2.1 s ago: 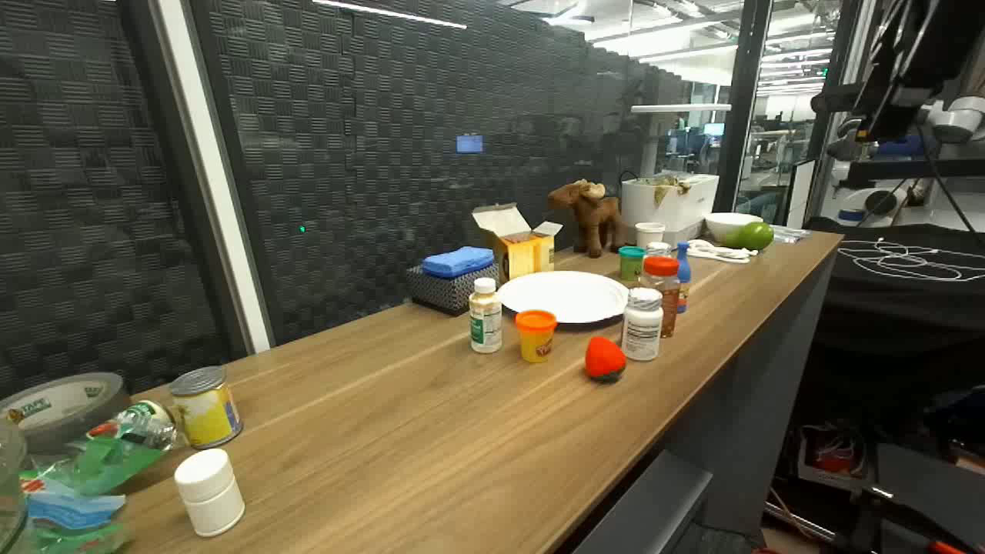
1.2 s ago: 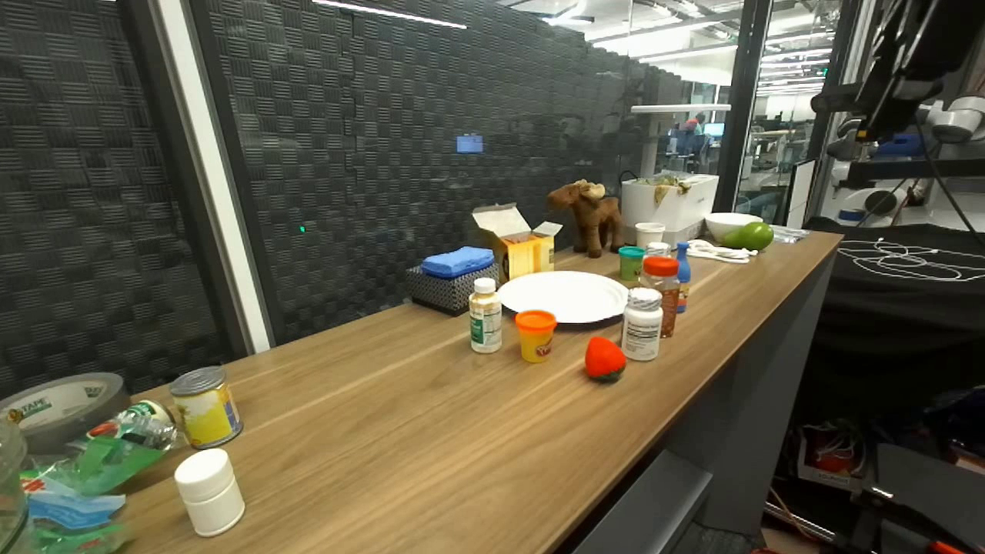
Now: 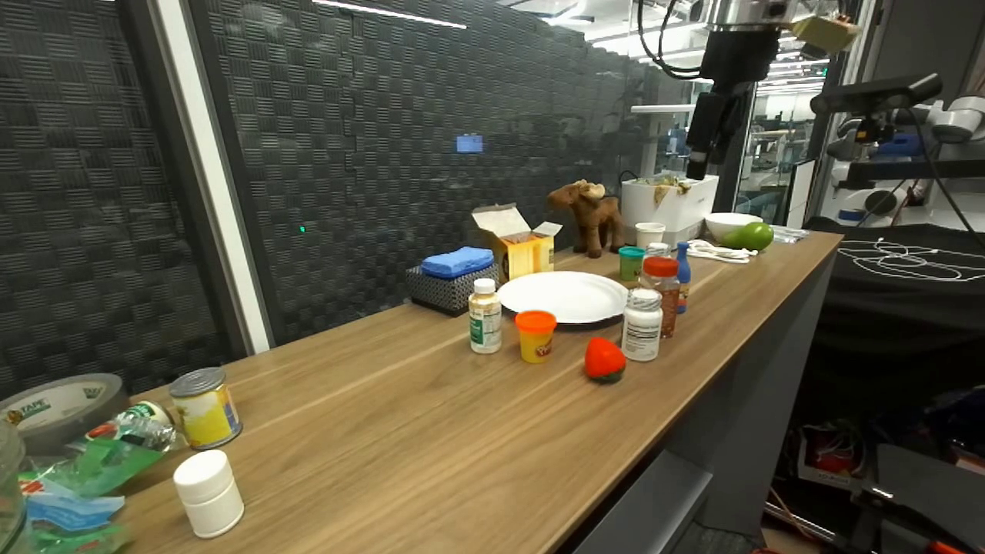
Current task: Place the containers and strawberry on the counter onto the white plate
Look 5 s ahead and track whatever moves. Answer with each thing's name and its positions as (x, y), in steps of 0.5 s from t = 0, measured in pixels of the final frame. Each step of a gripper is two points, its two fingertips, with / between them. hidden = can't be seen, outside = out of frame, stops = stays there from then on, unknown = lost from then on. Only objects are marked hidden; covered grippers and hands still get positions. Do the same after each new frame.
green play-dough tub: (631, 263) (631, 263) (631, 263) (631, 263) (631, 263) (631, 263) (631, 263) (631, 263) (633, 262) (613, 239) (579, 249)
gripper: (715, 164)/(697, 180) (695, 165)/(679, 180) (695, 167)/(679, 182) (676, 179)/(655, 193) (668, 208)/(643, 220) (660, 222)/(633, 234) (653, 236)/(627, 248) (649, 247)/(626, 258) (643, 251)/(629, 258) (624, 229)/(609, 236) (589, 238)/(575, 246)

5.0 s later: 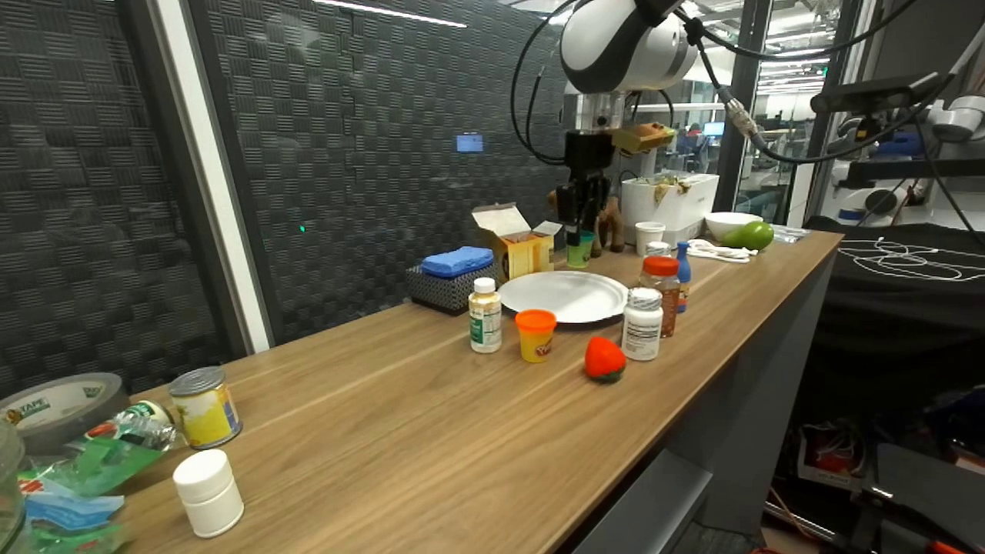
green play-dough tub: (579, 249) (564, 262) (549, 275) stops
gripper: (589, 238)/(575, 246) (567, 274)/(555, 285) (552, 270)/(540, 281) (545, 265)/(533, 276) (549, 267)/(535, 277) (548, 225)/(522, 240) (593, 169)/(561, 182) (692, 175)/(653, 191) (700, 205)/(656, 216) (693, 232)/(646, 238) (682, 247)/(641, 250)

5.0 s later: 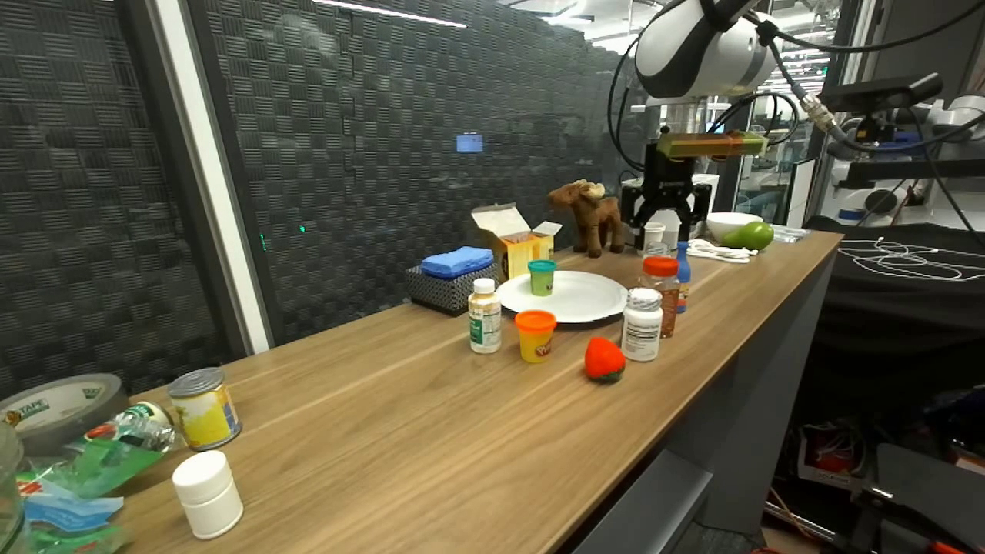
white pill bottle with purple-marked label: (657, 266) (655, 264) (630, 234) (593, 240) (585, 262) (578, 265) (570, 269) stops
gripper: (682, 247)/(641, 250) (671, 252)/(648, 254) (646, 220)/(624, 222) (608, 225)/(587, 227) (599, 245)/(579, 248) (586, 253)/(565, 256) (583, 254)/(563, 257) (584, 253)/(563, 257) (588, 230)/(547, 239) (548, 227)/(507, 238) (520, 257)/(476, 271)

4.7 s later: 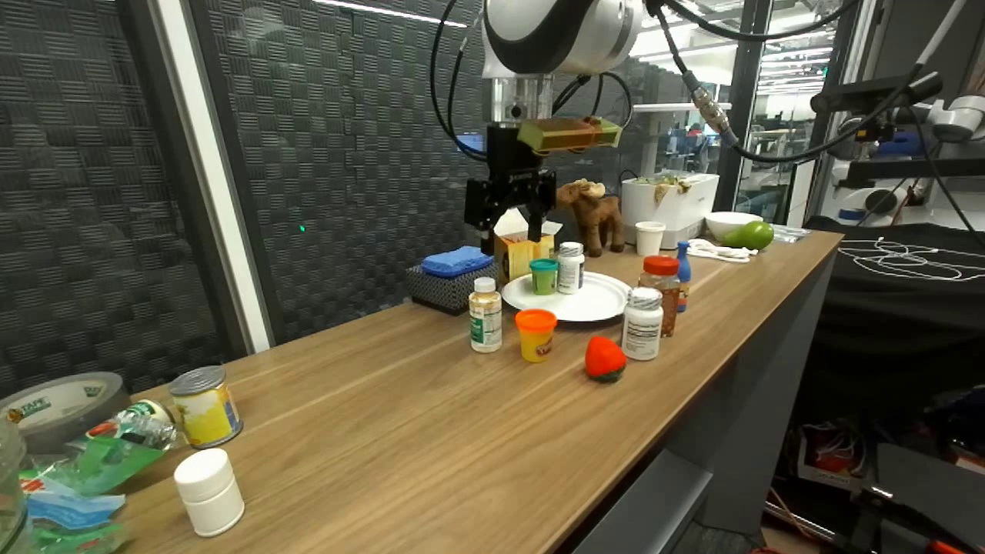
vitamin bottle with green label: (485, 315) (485, 315) (485, 315) (482, 314) (482, 303) (512, 250) (539, 251) (549, 263) (548, 278) (540, 278) (532, 277)
gripper: (533, 242)/(491, 255) (514, 271)/(469, 286) (510, 294)/(481, 306) (501, 296)/(480, 305) (499, 284)/(480, 293) (527, 230)/(509, 237) (562, 232)/(544, 239) (568, 246)/(550, 253) (564, 264)/(546, 271) (549, 262)/(531, 268) (555, 250)/(519, 262)

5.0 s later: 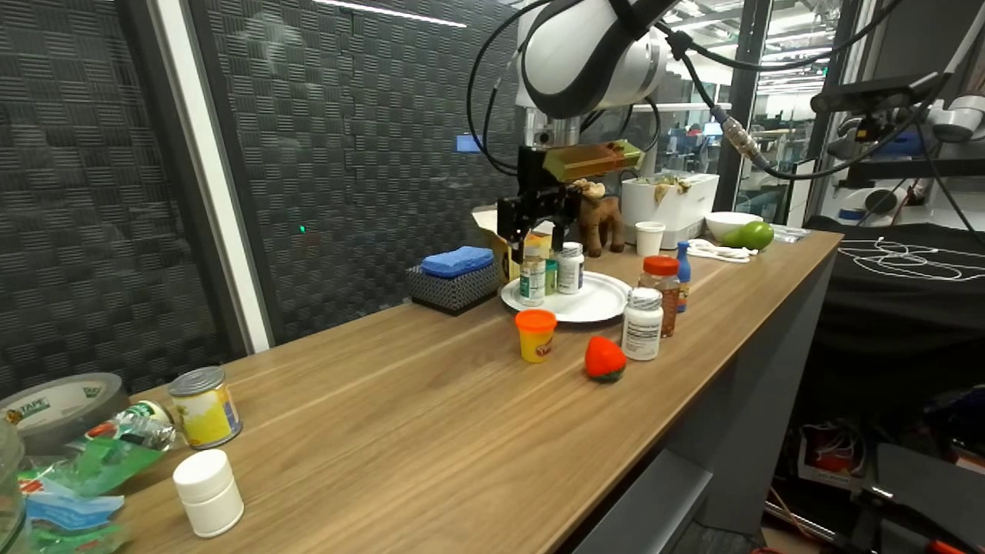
yellow play-dough tub with orange lid: (536, 336) (536, 336) (536, 336) (536, 336) (536, 336) (536, 336) (533, 336) (523, 318) (536, 280) (553, 268) (559, 279)
gripper: (555, 250)/(519, 262) (550, 236)/(504, 250) (567, 286)/(519, 306) (568, 307)/(520, 331) (566, 310)/(519, 333) (566, 313)/(521, 335) (553, 329)/(529, 342) (541, 317)/(517, 329) (552, 268)/(529, 278) (575, 259)/(553, 268) (577, 274)/(554, 283)

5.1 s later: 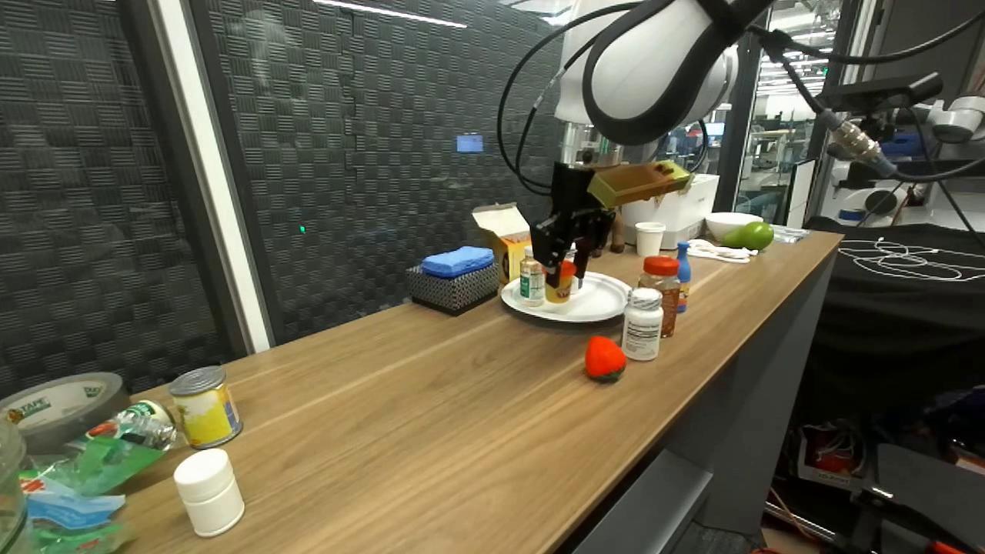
yellow play-dough tub with orange lid: (559, 282) (551, 293) (549, 295) stops
gripper: (576, 277)/(553, 285) (569, 292)/(545, 300) (574, 281)/(538, 293) (592, 232)/(548, 245) (639, 200)/(589, 210) (694, 205)/(638, 212) (703, 237)/(645, 242) (701, 261)/(643, 268) (688, 274)/(645, 280) (672, 269)/(642, 272) (653, 262)/(624, 266)

